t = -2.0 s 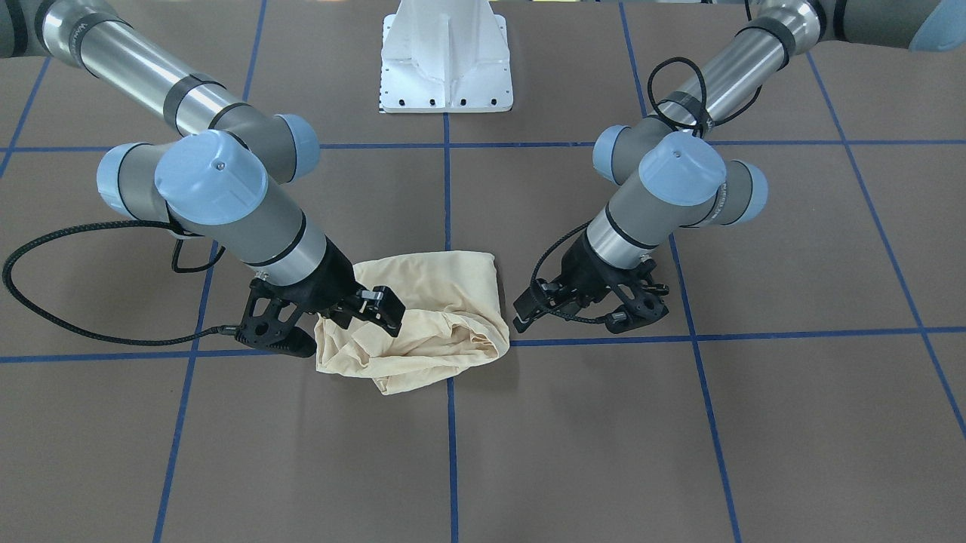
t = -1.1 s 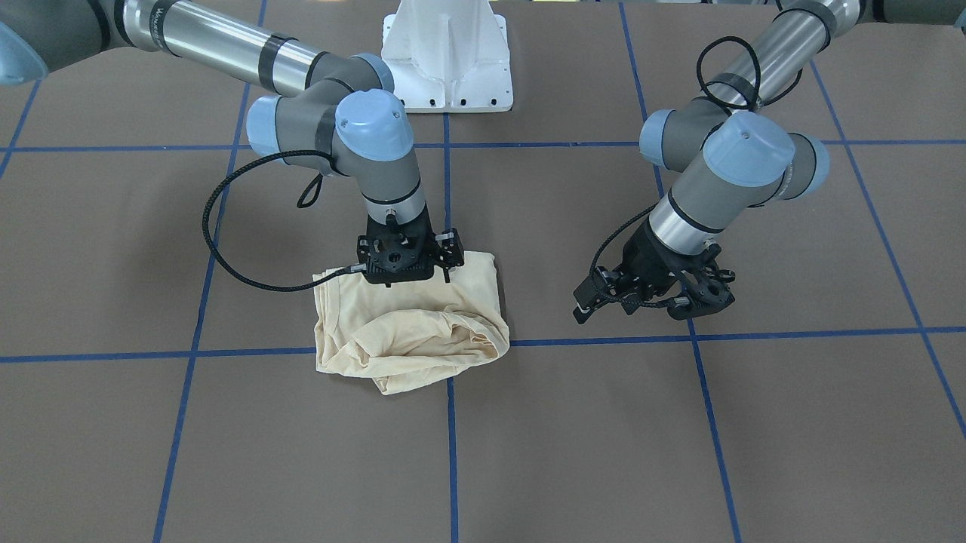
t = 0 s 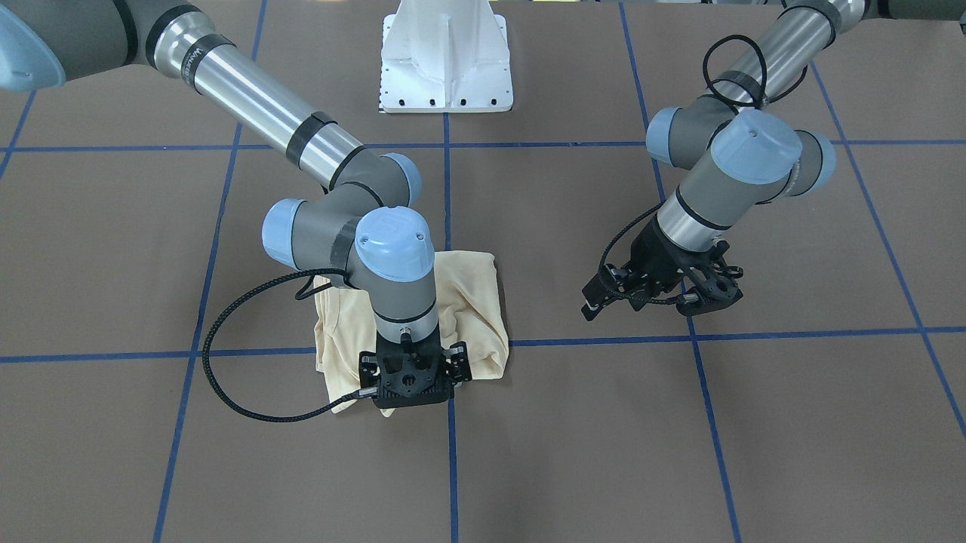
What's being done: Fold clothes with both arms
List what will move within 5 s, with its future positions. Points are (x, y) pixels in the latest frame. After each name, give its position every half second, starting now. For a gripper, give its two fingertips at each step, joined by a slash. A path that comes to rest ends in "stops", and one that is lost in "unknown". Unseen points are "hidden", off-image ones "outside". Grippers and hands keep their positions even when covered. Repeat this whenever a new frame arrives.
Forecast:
robot's left gripper: (631, 308)/(587, 316) (640, 311)/(596, 318) (654, 313)/(609, 320) (661, 314)/(616, 320) (665, 313)/(621, 320) (684, 311)/(638, 315) (805, 311)/(749, 301) outside/(916, 319) outside outside outside
robot's right gripper: (448, 393)/(390, 399) (459, 387)/(399, 397) (479, 337)/(423, 350) (469, 354)/(414, 367) (478, 361)/(424, 377) (483, 358)/(426, 375) (333, 337)/(264, 351) (68, 301)/outside outside outside outside

